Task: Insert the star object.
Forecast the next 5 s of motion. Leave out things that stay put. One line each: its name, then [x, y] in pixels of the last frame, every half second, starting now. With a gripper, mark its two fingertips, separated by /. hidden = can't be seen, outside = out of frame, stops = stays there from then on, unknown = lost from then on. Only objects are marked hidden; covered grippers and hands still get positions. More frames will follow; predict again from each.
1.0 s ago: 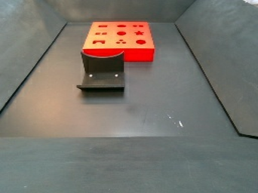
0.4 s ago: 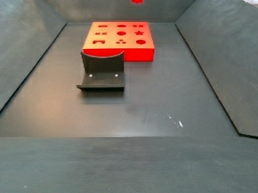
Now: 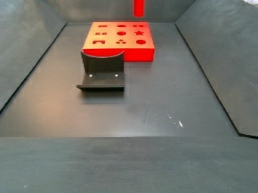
red star peg: [139, 8] [135, 14] [136, 17] [139, 18] [142, 20] [138, 28] stops
robot gripper: outside [131, 7]/[140, 9] [133, 10]/[142, 11] [136, 12]/[145, 14] [139, 15]/[147, 17] [135, 24]/[144, 27] [135, 26]/[143, 29] [135, 26]/[144, 29] stops

